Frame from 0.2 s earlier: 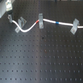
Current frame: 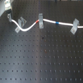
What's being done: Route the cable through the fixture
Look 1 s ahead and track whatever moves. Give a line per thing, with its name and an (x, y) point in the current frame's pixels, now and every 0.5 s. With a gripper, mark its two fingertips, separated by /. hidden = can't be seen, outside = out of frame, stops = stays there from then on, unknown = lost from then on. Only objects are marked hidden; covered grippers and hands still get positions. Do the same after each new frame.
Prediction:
white cable: (41, 20) (37, 25) (37, 25)
robot gripper: (11, 22)/(9, 20) (18, 14)/(17, 13) (20, 14)/(19, 13)

